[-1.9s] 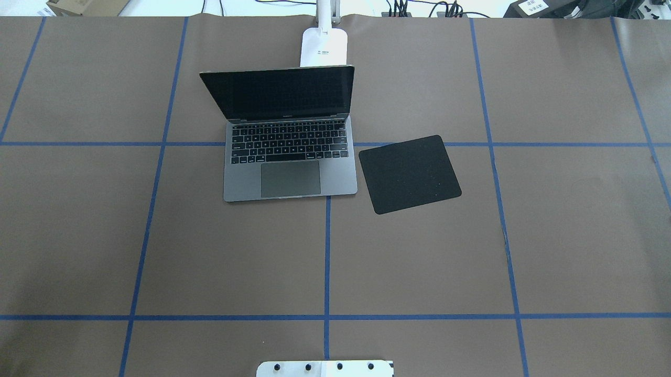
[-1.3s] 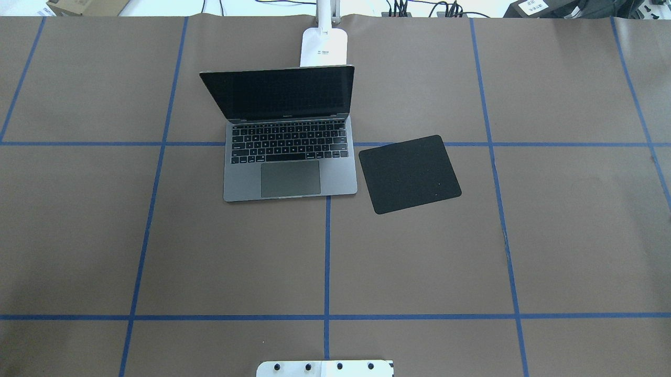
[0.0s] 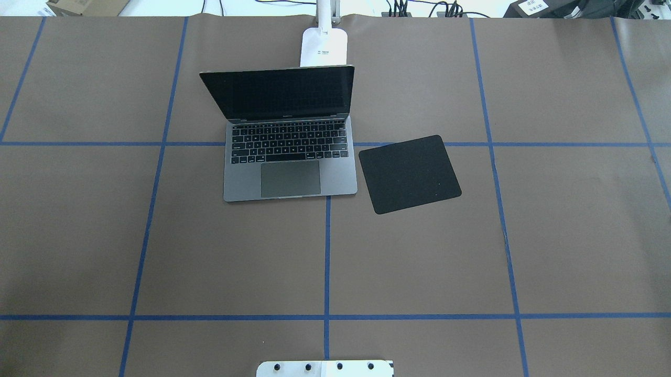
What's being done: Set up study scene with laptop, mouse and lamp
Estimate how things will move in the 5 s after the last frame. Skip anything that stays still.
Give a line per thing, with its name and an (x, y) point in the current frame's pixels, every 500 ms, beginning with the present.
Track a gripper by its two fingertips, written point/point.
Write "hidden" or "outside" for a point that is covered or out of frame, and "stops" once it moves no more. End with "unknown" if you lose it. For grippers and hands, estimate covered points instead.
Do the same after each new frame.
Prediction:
white computer mouse: hidden hidden hidden (57, 342) (116, 295) (189, 240) (262, 201) hidden hidden hidden hidden
robot's left gripper: outside outside outside (17, 371)/(44, 374) (111, 306)/(139, 307) (176, 252)/(206, 251) (250, 215)/(281, 213) (327, 182)/(357, 178) (373, 166)/(400, 162) (393, 177)/(418, 173) (396, 186)/(420, 182)

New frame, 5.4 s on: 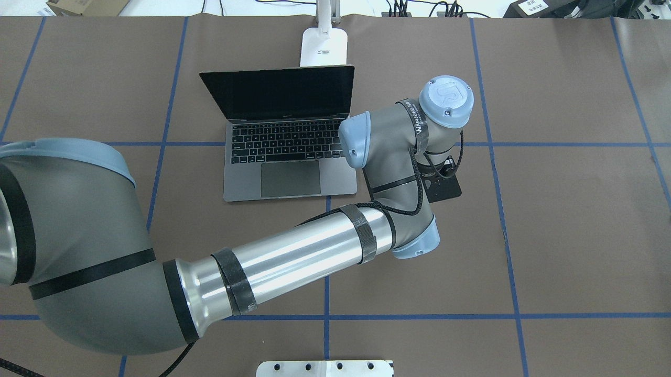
robot's left gripper: (398, 190)/(425, 185) (397, 188)/(429, 182) (402, 185)/(441, 179) (367, 183)/(409, 181) (237, 150)/(278, 156) (73, 110)/(108, 125) outside outside outside outside outside

